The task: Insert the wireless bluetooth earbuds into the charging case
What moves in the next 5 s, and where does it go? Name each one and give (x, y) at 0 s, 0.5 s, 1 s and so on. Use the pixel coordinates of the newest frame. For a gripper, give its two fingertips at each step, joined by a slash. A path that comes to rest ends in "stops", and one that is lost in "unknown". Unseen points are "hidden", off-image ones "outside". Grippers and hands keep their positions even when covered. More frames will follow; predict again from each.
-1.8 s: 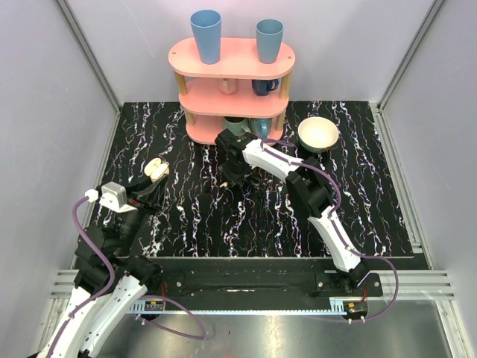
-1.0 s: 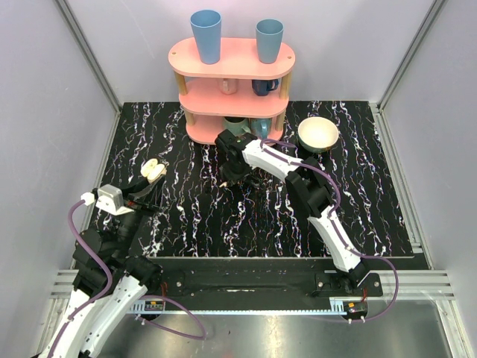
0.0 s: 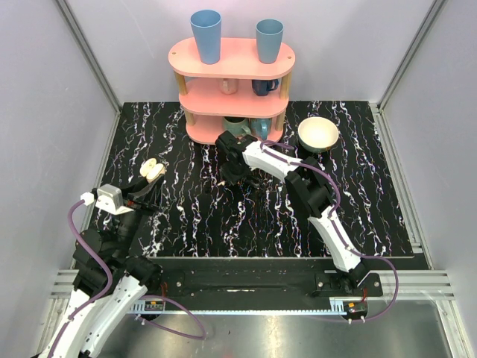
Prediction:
cream charging case: (153, 170) (152, 170) (154, 170) (168, 168) (183, 167) (191, 169) stops
cream earbud: (222, 183) (223, 181) (229, 172) hidden hidden hidden hidden hidden hidden hidden hidden
left gripper: (147, 177)/(164, 178) (147, 177)/(163, 178) (149, 177)/(165, 178) (161, 175)/(178, 176) (175, 173)/(191, 177) (183, 175)/(199, 180) (184, 175)/(200, 179) (184, 175)/(198, 180) stops
right gripper: (223, 180)/(227, 183) (223, 178)/(227, 182) (229, 166)/(233, 170) (231, 151)/(234, 154) (219, 142)/(221, 144) (200, 156)/(202, 159) (194, 164)/(196, 166) (188, 169)/(191, 172) (187, 169)/(189, 172) stops

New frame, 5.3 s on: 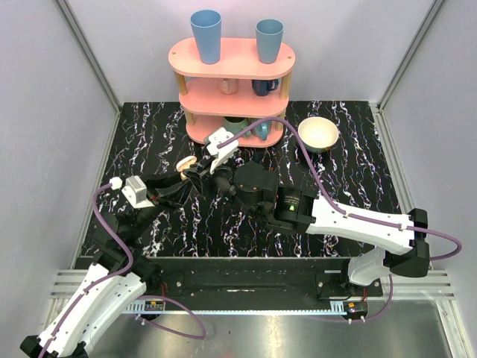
cream charging case: (188, 166) (187, 166) (186, 166) (187, 168) (190, 173) (194, 174) (199, 179) (203, 179) (206, 178) (207, 175) (229, 185)
cream earbud: hidden hidden (186, 172) hidden (192, 176) (195, 177) (200, 182) hidden hidden hidden hidden
left gripper: (180, 174)/(194, 180) (180, 174)/(193, 180) (178, 174)/(191, 180) (180, 176)/(193, 180) (183, 179)/(199, 183) (185, 179)/(202, 183) (191, 183)/(206, 189) (195, 183)/(210, 189) (198, 181)/(212, 187) (198, 177)/(212, 183) (223, 181)/(231, 191)
right gripper: (183, 171)/(186, 174) (183, 172)/(186, 175) (181, 179)/(191, 168) (183, 173)/(205, 153) (210, 183)/(204, 152) (232, 158)/(222, 134) (223, 166)/(211, 149) (217, 171)/(204, 157) (214, 175)/(200, 163) (239, 163)/(233, 145) (260, 160)/(261, 140)

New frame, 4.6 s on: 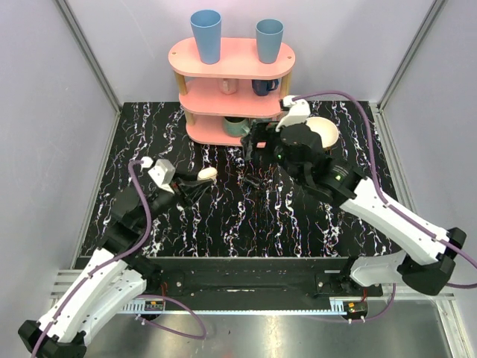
cream charging case: (207, 175) (232, 189) (239, 207) (239, 216) (238, 214) stops
black charging case: (252, 182) (252, 182) (252, 182) (252, 182) (252, 182) (252, 182) (252, 182) (252, 182) (252, 182) (252, 180) (244, 173)
left gripper: (198, 176)/(212, 181) (227, 185)/(234, 195) (235, 201)/(240, 211) (236, 211)/(241, 219) (240, 206)/(239, 219) (225, 191)/(234, 207) (215, 180)/(216, 188) (210, 184)/(208, 191) stops
right gripper: (247, 160)/(243, 140) (262, 160)/(263, 140) (266, 160)/(267, 140) (264, 163)/(265, 143) (259, 166)/(264, 146) (259, 172)/(257, 154) (256, 186)/(247, 167) (257, 188)/(246, 171) (256, 191)/(246, 175) (257, 188)/(248, 174) (250, 180)/(241, 168)

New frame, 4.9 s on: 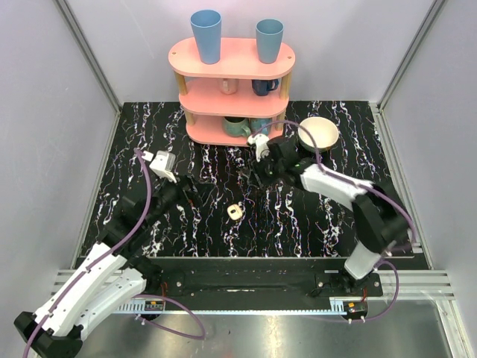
black charging case: (246, 175) (233, 165) (236, 167) (236, 167) (235, 169) (233, 170) (227, 171) (221, 172) (213, 174) (203, 178) (197, 181)
left gripper: (214, 184)/(212, 190) (202, 174)/(201, 180) (209, 174)/(208, 180) (217, 168)/(230, 183) (234, 167)/(238, 181) (236, 170)/(240, 180) (231, 170)/(235, 179) (226, 169)/(229, 179) (219, 170)/(222, 180) (208, 173)/(211, 184) (201, 176)/(204, 187)
right gripper: (251, 181)/(243, 169) (238, 175)/(230, 162) (238, 173)/(233, 163) (238, 173)/(234, 163) (237, 175)/(233, 166) (236, 177)/(232, 166) (241, 181)/(233, 168) (245, 186)/(235, 169) (241, 188)/(233, 168) (220, 184)/(226, 163) (206, 181)/(221, 158)

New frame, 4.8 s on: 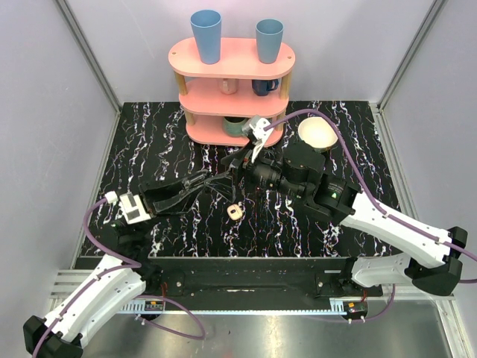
black charging case: (197, 180) (196, 182) (195, 185) (199, 187) (198, 186) (202, 180) (202, 174) (198, 171) stops
left gripper: (201, 175)/(203, 186) (200, 179)/(205, 190) (199, 183)/(207, 192) (202, 183)/(209, 193) (201, 183)/(209, 192) (204, 176)/(210, 186) (204, 171)/(210, 180) (199, 168)/(206, 177) stops
right gripper: (206, 182)/(221, 160) (204, 180)/(220, 156) (201, 177)/(218, 153) (201, 174)/(218, 148) (202, 177)/(220, 156) (205, 167)/(213, 157) (206, 161)/(207, 157) (202, 164)/(203, 160) stops

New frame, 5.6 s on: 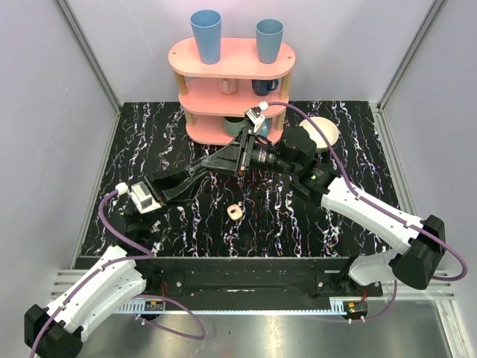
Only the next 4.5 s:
black charging case: (196, 169) (196, 169) (197, 169) (200, 171) (204, 173) (208, 174) (209, 178) (206, 176) stops
left gripper: (197, 166)/(205, 176) (197, 166)/(205, 176) (198, 166)/(206, 175) (202, 168)/(209, 178) (205, 169)/(212, 179) (209, 171)/(215, 181) (210, 175)/(218, 184) (207, 173)/(214, 182) (207, 171)/(214, 180) (206, 174)/(215, 184)
right gripper: (200, 166)/(201, 162) (201, 166)/(202, 162) (202, 165)/(203, 161) (213, 165)/(213, 162) (215, 172)/(216, 169) (215, 174)/(216, 171) (214, 173)/(215, 170) (212, 179)/(212, 176) (211, 177)/(211, 174) (208, 174)/(209, 171)

